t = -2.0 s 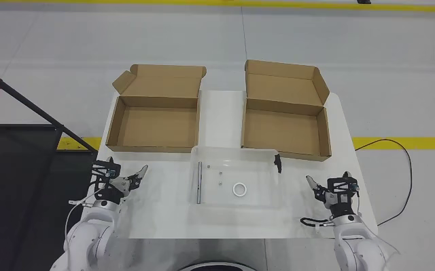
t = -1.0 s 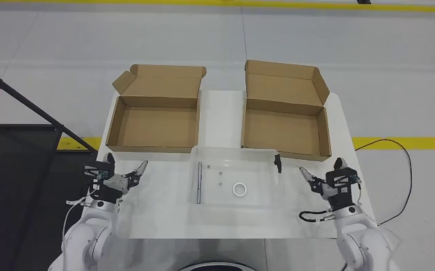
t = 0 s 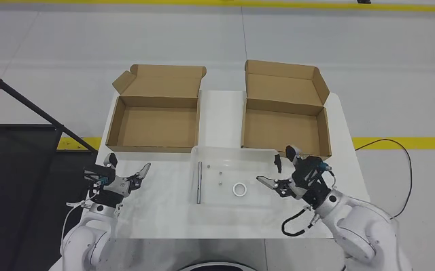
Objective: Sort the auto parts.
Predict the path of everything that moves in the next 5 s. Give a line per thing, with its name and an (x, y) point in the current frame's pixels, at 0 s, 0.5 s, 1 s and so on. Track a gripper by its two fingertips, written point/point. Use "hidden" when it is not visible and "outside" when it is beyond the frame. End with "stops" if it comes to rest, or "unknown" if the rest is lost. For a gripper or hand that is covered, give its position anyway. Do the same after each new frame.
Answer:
white ring: (239, 190) (239, 190) (239, 190) (239, 190) (239, 189) (237, 178) (234, 163) (243, 148) (259, 126) (267, 124) (265, 126)
robot's right gripper: (256, 179)/(289, 145) (233, 194)/(253, 154) (238, 189)/(244, 173) (237, 188)/(241, 177) (237, 188)/(240, 180) (236, 171)/(236, 170) (234, 154)/(234, 153) (241, 136)/(242, 135) (266, 119)/(266, 119) (271, 120)/(271, 120) (265, 128)/(273, 123)

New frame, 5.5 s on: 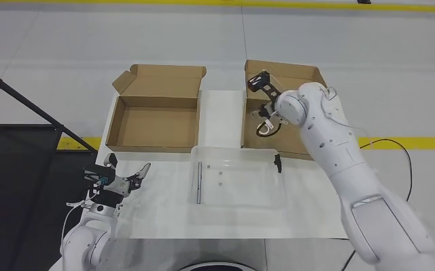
robot's right gripper: (251, 115)/(276, 99) (229, 149)/(245, 115) (224, 163)/(239, 122) (211, 176)/(213, 150) (217, 181)/(218, 165) (218, 175)/(221, 164) (216, 162)/(216, 162) (238, 118)/(238, 118) (273, 122)/(273, 122) (277, 130)/(277, 130) (275, 135)/(278, 132)

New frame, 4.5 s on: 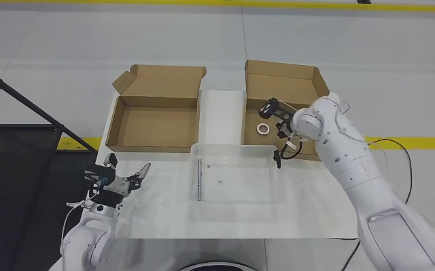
small metal bolt: (220, 181) (220, 181) (220, 181) (220, 181) hidden (220, 181) hidden hidden hidden hidden (284, 134)
robot's right gripper: (277, 130)/(277, 130) (275, 135)/(278, 132) (264, 124)/(276, 110) (231, 151)/(237, 118) (221, 191)/(217, 163) (217, 191)/(216, 171) (216, 178)/(216, 177) (227, 133)/(227, 132) (274, 118)/(274, 118) (286, 129)/(287, 129) (281, 134)/(291, 126)

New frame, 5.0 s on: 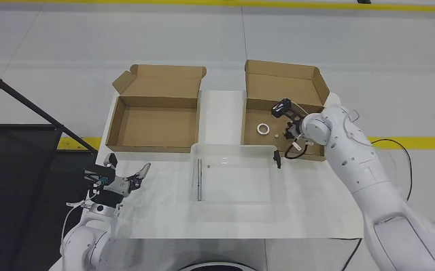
robot's right gripper: (281, 134)/(291, 126) (272, 123)/(291, 107) (253, 142)/(284, 107) (251, 143)/(282, 108) (227, 158)/(264, 132) (215, 164)/(254, 144) (208, 171)/(245, 153) (203, 173)/(226, 164) (193, 178)/(217, 168) (192, 180)/(215, 172) (196, 179)/(211, 175)

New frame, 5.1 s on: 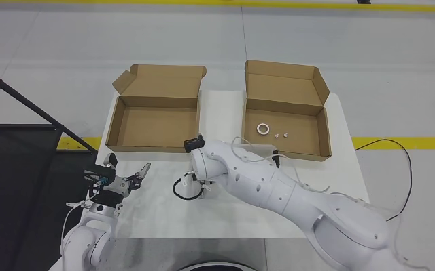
metal rod: (200, 178) (203, 178) (205, 178) (209, 178) (217, 175) (227, 177) (225, 173) (216, 159) (208, 144) (193, 133) (180, 124)
robot's right gripper: (198, 178)/(210, 175) (202, 178)/(212, 175) (202, 178)/(210, 176) (206, 176)/(207, 176) (215, 173)/(215, 173) (225, 176)/(226, 176) (224, 176)/(225, 175) (214, 153)/(214, 153) (207, 144)/(208, 144) (199, 138)/(200, 138) (176, 125)/(177, 125)

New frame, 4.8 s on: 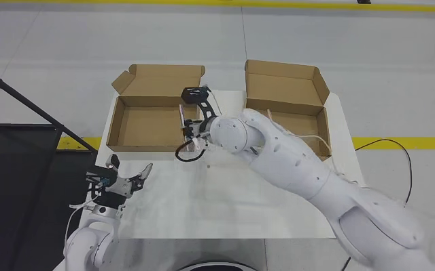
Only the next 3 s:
metal rod: (184, 127) (175, 120) (178, 121) (178, 125) (162, 126) (144, 124) (136, 122)
robot's left gripper: (111, 155)/(154, 166) (119, 159)/(161, 173) (123, 160)/(166, 174) (124, 160)/(166, 173) (124, 160)/(166, 172) (115, 156)/(158, 167) (114, 156)/(157, 167)
robot's right gripper: (183, 128)/(183, 127) (173, 120)/(174, 120) (177, 120)/(178, 120) (174, 124)/(180, 125) (169, 122)/(182, 124) (148, 116)/(175, 110) (145, 127)/(166, 106)

